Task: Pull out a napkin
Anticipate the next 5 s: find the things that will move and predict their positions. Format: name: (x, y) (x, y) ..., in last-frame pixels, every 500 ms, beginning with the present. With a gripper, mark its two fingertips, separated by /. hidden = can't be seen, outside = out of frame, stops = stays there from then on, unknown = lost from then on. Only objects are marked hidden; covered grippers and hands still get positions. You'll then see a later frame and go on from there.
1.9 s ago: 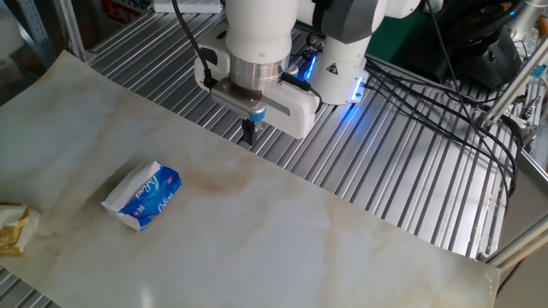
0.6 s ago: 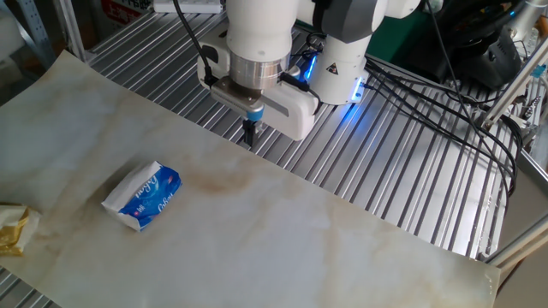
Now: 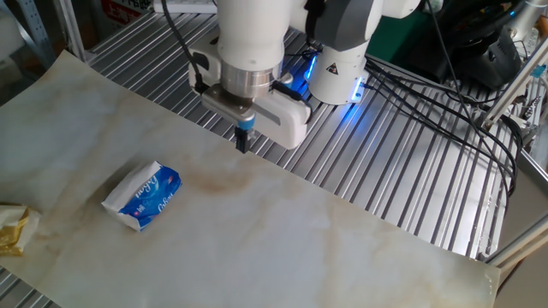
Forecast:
gripper: (242, 150)/(242, 150) (233, 151)/(233, 151) (223, 152)/(223, 152) (209, 150)/(209, 150) (203, 150)/(203, 150) (189, 146)/(189, 146) (176, 145)/(176, 145) (173, 151)/(173, 151) stops

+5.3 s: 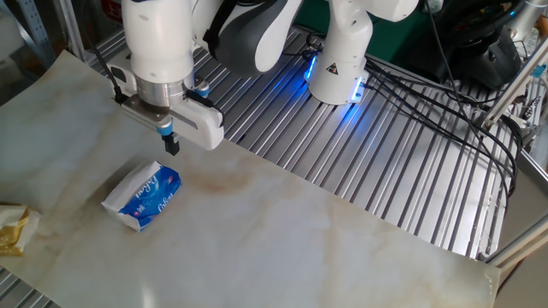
gripper: (172, 152)/(172, 152) (173, 152)/(173, 152) (173, 152)/(173, 152) (174, 152)/(174, 152) (173, 152)/(173, 152) (173, 152)/(173, 152) (173, 152)/(173, 152) (172, 154)/(172, 154) (153, 164)/(153, 164) (142, 166)/(142, 166) (136, 166)/(136, 166)

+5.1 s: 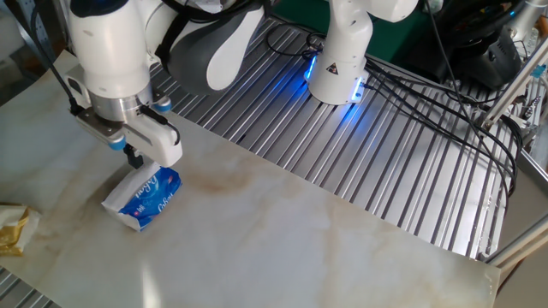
gripper: (136, 165)/(136, 165) (134, 165)/(134, 165) (134, 165)/(134, 165) (133, 164)/(133, 164) (134, 166)/(134, 166) (135, 167)/(135, 167) (132, 164)/(132, 164) (128, 150)/(128, 150) (138, 148)/(138, 148) (144, 153)/(144, 153) (149, 157)/(149, 157)

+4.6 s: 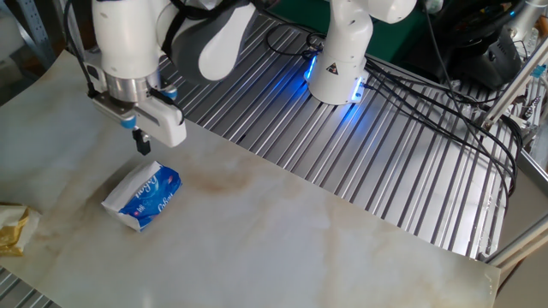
gripper: (144, 153)/(144, 153) (149, 157)/(149, 157) (150, 158)/(150, 158) (152, 158)/(152, 158) (152, 158)/(152, 158) (152, 158)/(152, 158) (152, 158)/(152, 158) (136, 153)/(165, 171) (135, 154)/(164, 172) (132, 148)/(161, 165) (133, 156)/(162, 173)

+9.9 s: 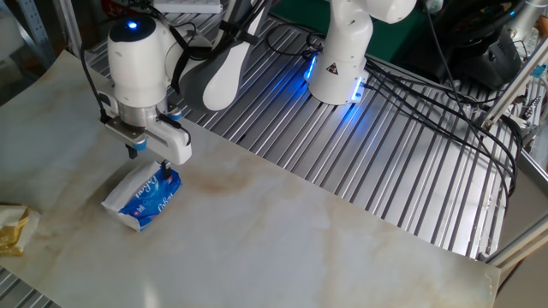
white napkin: (132, 186) (132, 186) (132, 186) (132, 186) (132, 186) (131, 185) (131, 184) (130, 183) (129, 181) (128, 173) (131, 165)
gripper: (136, 159)/(165, 177) (136, 160)/(165, 177) (136, 160)/(165, 177) (136, 160)/(165, 177) (136, 160)/(165, 177) (150, 168)/(151, 168) (148, 162)/(148, 162) (147, 161)/(147, 161) (146, 159)/(146, 159) (143, 144)/(143, 144) (142, 139)/(142, 139)

